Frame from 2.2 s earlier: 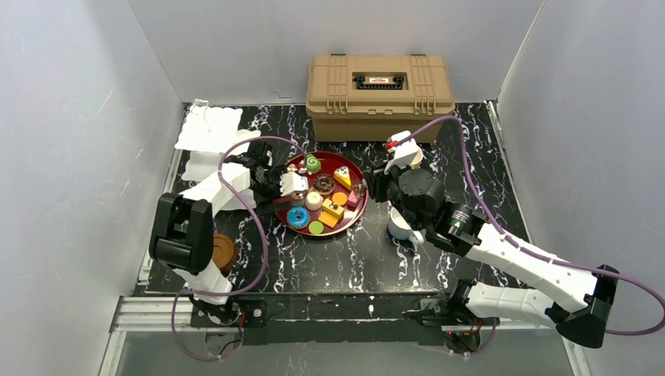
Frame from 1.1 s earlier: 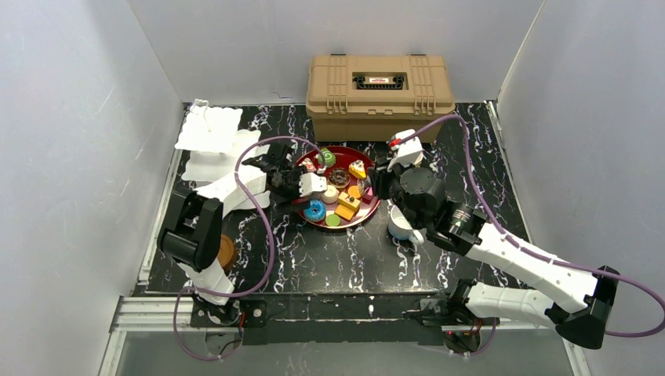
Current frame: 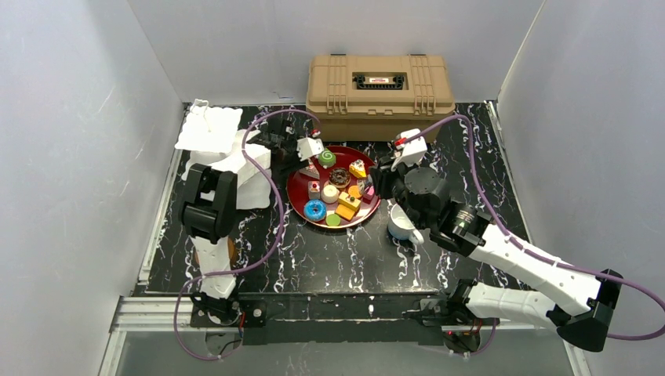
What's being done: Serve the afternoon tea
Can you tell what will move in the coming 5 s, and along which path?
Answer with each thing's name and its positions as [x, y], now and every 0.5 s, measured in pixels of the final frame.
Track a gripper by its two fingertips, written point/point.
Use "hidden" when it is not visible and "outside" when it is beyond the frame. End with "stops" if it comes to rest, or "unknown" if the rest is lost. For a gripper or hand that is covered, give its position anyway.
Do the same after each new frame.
red round pastry tray: [335, 188] [352, 193] [375, 198] stops
white three-tier stand: [226, 165] [226, 165] [226, 165] [226, 165] [226, 165] [226, 165] [226, 165] [226, 165] [228, 166] [246, 170] [265, 175]
metal serving tongs: [375, 184] [375, 182] [381, 183] [390, 184] [392, 184] [393, 184] [394, 184] [393, 184] [392, 184] [389, 187] [386, 190]
pink layered cake slice: [309, 170] [327, 178] [348, 184] stops
pale blue mug: [403, 224] [408, 226] [427, 233] stops
robot's left gripper: [284, 154]/[289, 169] [299, 169]/[304, 183] [320, 181]/[324, 196] [297, 148]/[310, 177] [194, 90]/[234, 117] [141, 83]/[185, 98] [168, 88]/[205, 100] [183, 101]/[210, 108] [208, 105]/[212, 106] [254, 114]/[256, 115] [267, 120]/[272, 125]
robot's right gripper: [371, 167]/[379, 165] [372, 166]/[380, 164] [375, 165]/[383, 163] [384, 165]/[392, 163] [387, 168]/[396, 166] [385, 169]/[393, 167] [386, 169]/[395, 166] [386, 169]/[395, 167] [385, 170]/[393, 167] [383, 173]/[392, 170] [383, 178]/[393, 175]

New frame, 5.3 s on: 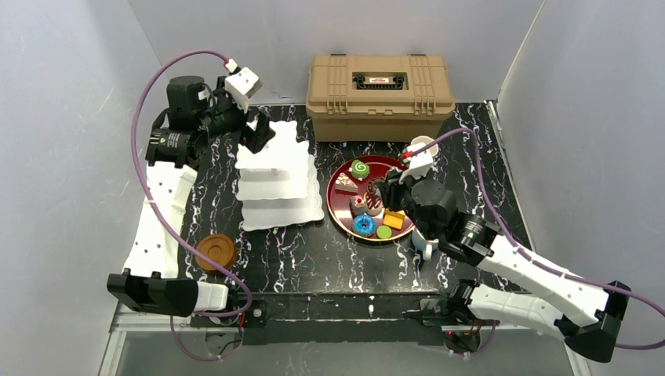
metal serving tongs: [384, 192] [369, 180] [353, 167] [351, 171] [350, 176] [349, 177] [348, 177] [340, 185] [336, 189] [348, 180] [351, 183]
robot's left gripper: [250, 110]/[276, 133] [212, 93]/[249, 108] [210, 104]/[247, 116] [206, 104]/[244, 117] stops
robot's right gripper: [378, 181]/[388, 178] [354, 165]/[364, 160] [346, 157]/[358, 151] [346, 159]/[357, 152] [343, 164]/[354, 156] [340, 164]/[349, 158] [344, 166]/[352, 159] [321, 181]/[329, 173] [318, 188]/[327, 181] [354, 154]/[368, 149] [351, 157]/[370, 151]

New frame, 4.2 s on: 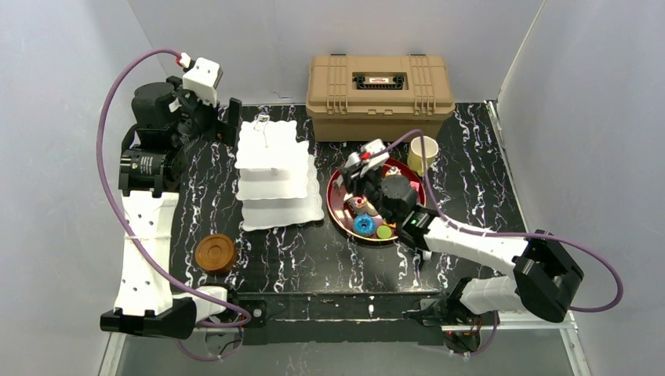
metal serving tongs: [346, 179] [349, 182] [352, 185] [355, 186] [360, 183] [367, 165] [360, 149] [359, 147] [356, 149] [358, 156] [358, 165]
robot's left gripper: [203, 106]/[242, 119] [204, 105]/[242, 119] [203, 105]/[242, 118] [227, 118]/[259, 136] [280, 161]/[290, 197] [344, 173]/[348, 205] [354, 150]/[358, 160] [348, 151]/[351, 157] [343, 166]/[347, 172] [347, 174]/[350, 180] [345, 171]/[348, 179]
robot's right gripper: [339, 167]/[349, 161] [353, 157]/[371, 151] [352, 156]/[369, 152] [356, 162]/[366, 159] [355, 150]/[364, 147] [361, 140]/[370, 138] [372, 124]/[381, 124] [373, 126]/[400, 127] [350, 146]/[373, 143] [343, 153]/[356, 150] [344, 154]/[353, 152]

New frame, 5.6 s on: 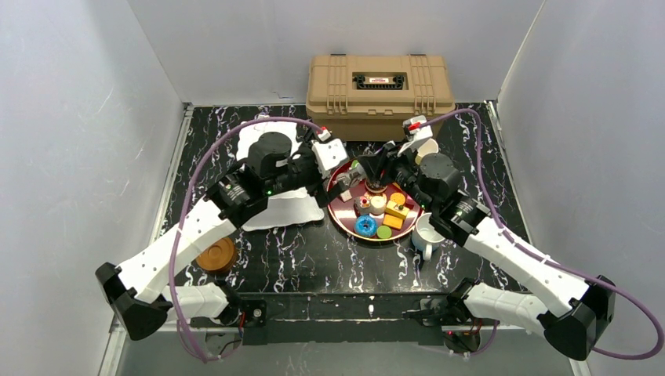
metal serving tongs: [355, 175] [355, 177] [352, 177] [348, 180] [336, 185] [324, 190] [312, 196] [296, 202] [277, 206] [270, 208] [273, 217]
robot's left gripper: [333, 151]/[349, 186] [304, 132]/[331, 161] [290, 130]/[319, 157] [289, 128]/[318, 155] [288, 127]/[317, 155] [275, 128]/[308, 152] [262, 125]/[297, 146] [260, 124]/[295, 145] stops
robot's right gripper: [359, 156]/[370, 153] [353, 160]/[364, 157] [347, 163]/[360, 158] [344, 167]/[357, 162] [340, 166]/[352, 162] [330, 178]/[340, 170] [312, 202]/[321, 192] [281, 208]/[290, 198] [260, 203]/[270, 195] [256, 203]/[266, 196] [259, 198]/[275, 187]

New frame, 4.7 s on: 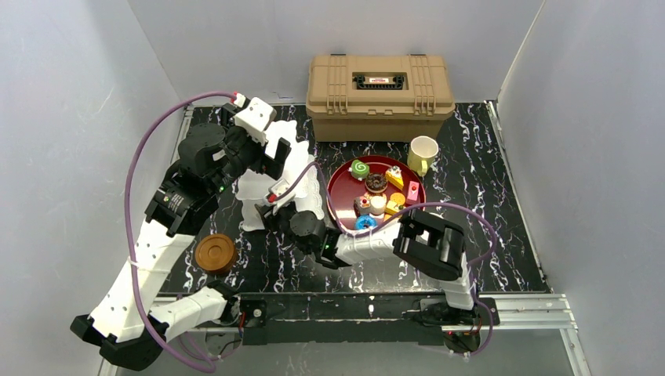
metal serving tongs: [270, 208] [275, 221] [279, 231] [279, 231] [279, 231] [273, 219] [290, 223] [302, 227] [297, 225] [307, 216] [309, 184]
robot's left gripper: [255, 125]/[290, 147] [257, 124]/[291, 146] [257, 124]/[292, 147] [258, 124]/[292, 147] [257, 124]/[292, 147] [261, 124]/[294, 149] [278, 157]/[296, 189] [287, 184]/[293, 212] [289, 204]/[290, 216] [298, 203]/[301, 213] [297, 173]/[303, 180]
robot's right gripper: [256, 203]/[268, 195] [268, 195]/[284, 185] [292, 211]/[304, 202] [288, 237]/[298, 228] [289, 236]/[292, 233] [293, 223]/[293, 223] [317, 217]/[317, 217] [325, 223]/[325, 223] [319, 218]/[319, 218] [314, 205]/[330, 172] [333, 147]/[353, 123]

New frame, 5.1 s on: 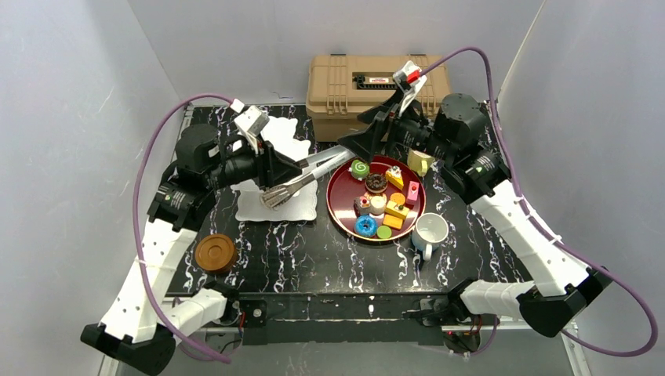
metal serving tongs: [309, 173] [307, 179] [309, 178] [312, 154] [313, 137] [313, 131] [313, 134] [315, 137] [325, 146] [335, 153] [354, 156]
robot's left gripper: [296, 164]/[302, 169] [299, 160]/[305, 164] [301, 160]/[307, 165] [297, 143]/[302, 147] [294, 123]/[298, 125] [294, 123]/[299, 126] [295, 127]/[299, 130] [294, 129]/[299, 132] [287, 127]/[301, 140] [278, 122]/[298, 136] [261, 119]/[289, 138]
robot's right gripper: [337, 138]/[355, 117] [338, 150]/[352, 134] [338, 154]/[348, 136] [371, 128]/[389, 112] [343, 129]/[347, 116] [314, 141]/[316, 122] [303, 136]/[306, 121] [304, 134]/[306, 123] [316, 147]/[320, 135] [318, 155]/[328, 144] [337, 158]/[350, 149]

